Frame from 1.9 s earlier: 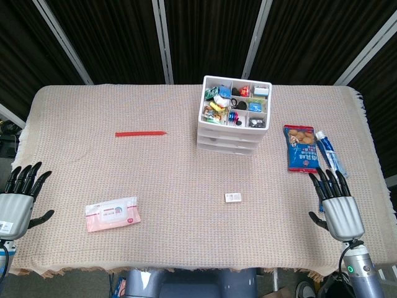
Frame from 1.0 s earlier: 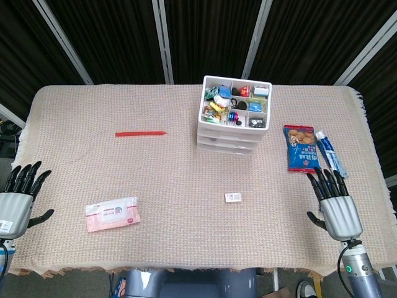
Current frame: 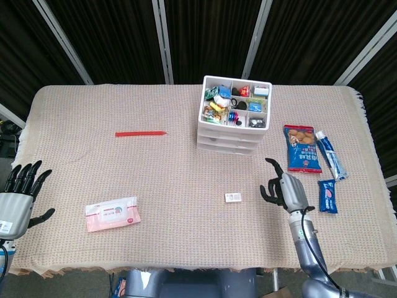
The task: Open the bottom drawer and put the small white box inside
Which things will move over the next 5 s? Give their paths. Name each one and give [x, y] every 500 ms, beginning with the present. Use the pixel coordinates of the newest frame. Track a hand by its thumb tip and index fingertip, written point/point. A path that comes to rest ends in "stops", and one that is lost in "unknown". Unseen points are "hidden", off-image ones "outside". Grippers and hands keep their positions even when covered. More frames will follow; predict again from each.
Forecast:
right robot hand: [261, 186]/[265, 159] [231, 179]/[236, 160] [220, 170]/[225, 154] [213, 162]/[217, 150] [212, 159]/[217, 147] [215, 155]/[220, 143] [215, 152]/[217, 144] [212, 154]/[212, 148] [207, 166]/[206, 159] [208, 174]/[209, 161] [226, 167]/[229, 148]

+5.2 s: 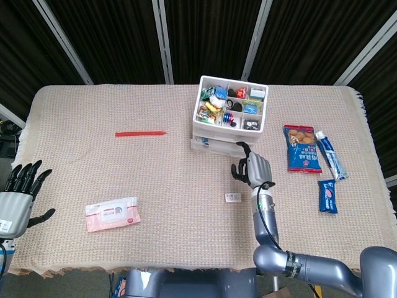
small white box: [233, 197] [233, 197] [233, 197] [233, 197] [233, 197] [233, 197] [233, 197] [233, 197] [233, 197] [231, 197] [224, 193]
clear plastic drawer: [221, 145] [221, 145] [220, 150] [220, 155] stops
right robot hand: [233, 165]/[236, 143] [238, 163]/[239, 148] [237, 165]/[238, 157] [236, 175]/[238, 162] [232, 188]/[238, 163] [234, 200]/[238, 172] [238, 210]/[239, 188] [236, 206]/[236, 190] [235, 202]/[235, 191] [234, 201]/[234, 191] [227, 198]/[226, 187]

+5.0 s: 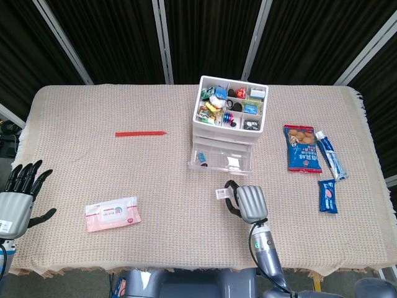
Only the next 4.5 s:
small white box: [224, 193] [232, 161] [234, 156] [234, 156] [234, 156] [234, 156] [234, 156] [235, 152] hidden hidden
clear plastic drawer: [221, 156] [221, 156] [221, 156] [221, 156] [221, 156] [221, 156] [221, 156] [222, 151] [223, 145] [225, 145]
right robot hand: [227, 198]/[226, 187] [234, 166]/[234, 155] [239, 164]/[241, 140] [235, 178]/[233, 150] [234, 179]/[234, 166] [223, 182]/[223, 175] [218, 181]/[217, 173] [219, 173]/[218, 164] [224, 160]/[223, 150] [229, 159]/[230, 149]

